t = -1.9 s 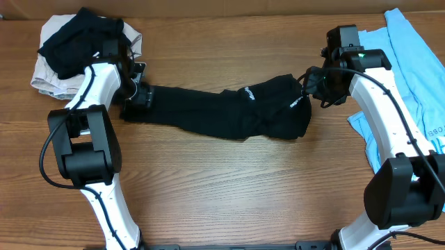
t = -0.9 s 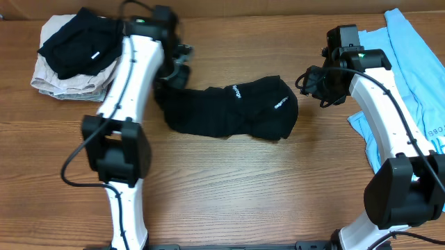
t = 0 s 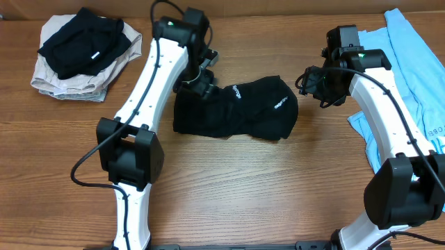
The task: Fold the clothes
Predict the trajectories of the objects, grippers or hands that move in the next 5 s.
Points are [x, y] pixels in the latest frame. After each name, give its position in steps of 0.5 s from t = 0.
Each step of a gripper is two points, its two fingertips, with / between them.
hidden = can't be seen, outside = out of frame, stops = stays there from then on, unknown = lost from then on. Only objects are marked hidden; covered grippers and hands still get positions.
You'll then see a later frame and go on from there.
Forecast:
black garment with white logo: [237, 110] [237, 110] [237, 110] [237, 110] [237, 110] [236, 110] [242, 110] [250, 110] [251, 111] [247, 112] [247, 111]
robot's left gripper: [186, 90]/[205, 98] [197, 108]/[197, 108] [231, 115]/[231, 115] [225, 115]/[237, 120] [204, 64]/[236, 81] [173, 63]/[207, 75] [129, 61]/[165, 66] [119, 58]/[156, 61] [130, 65]/[164, 68] [131, 63]/[164, 66] [133, 63]/[167, 65]
robot's right gripper: [302, 91]/[321, 97] [302, 91]/[321, 97] [302, 91]/[321, 97] [292, 92]/[318, 102] [276, 108]/[302, 120] [283, 120]/[285, 121] [333, 115]/[334, 115] [272, 97]/[272, 97] [225, 123]/[231, 123] [210, 110]/[222, 110] [228, 108]/[243, 109]

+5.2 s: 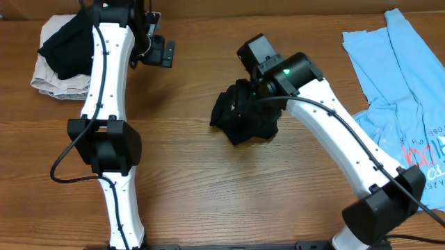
black garment with white logo: [248, 111] [248, 111] [248, 111] [248, 111] [248, 111] [251, 112] [234, 88] [177, 42] [115, 15] [98, 10] [88, 35]
robot's left gripper: [139, 60]/[172, 63] [186, 40]/[214, 55] [208, 46]/[233, 63] [218, 88]/[238, 102] [213, 105]/[235, 115] [232, 111]/[238, 113] [234, 98]/[234, 98] [161, 20]/[161, 20] outside outside [58, 57]/[80, 43]
robot's right gripper: [235, 111]/[261, 114] [249, 114]/[285, 119] [284, 92]/[317, 104] [300, 89]/[332, 102] stops

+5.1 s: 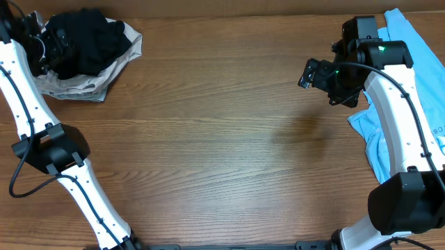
robot's left gripper: [57, 66]/[80, 51] [46, 58]/[72, 47] [46, 15]/[82, 15] [79, 54]/[107, 51] [76, 51]/[105, 47] [33, 4]/[74, 2] outside stops
robot's right gripper: [300, 86]/[332, 98] [300, 85]/[332, 98] [299, 85]/[331, 98] [299, 85]/[331, 98] [299, 82]/[331, 94] [322, 38]/[362, 48] [345, 69]/[392, 77] [343, 84]/[389, 92] [343, 59]/[392, 60] [329, 80]/[374, 72] [301, 145]/[336, 134]

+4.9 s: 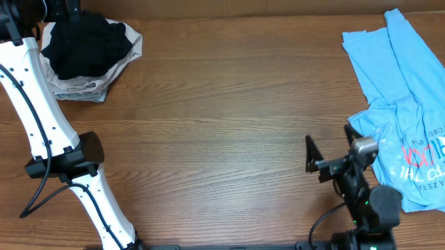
robot's left gripper: outside [34, 0]/outside [34, 0]/outside outside [84, 35]/[129, 41] [100, 87]/[144, 95] [120, 123]/[160, 133] [121, 142]/[160, 149] stops
robot's right gripper: [306, 137]/[343, 127] [298, 151]/[331, 139] stops

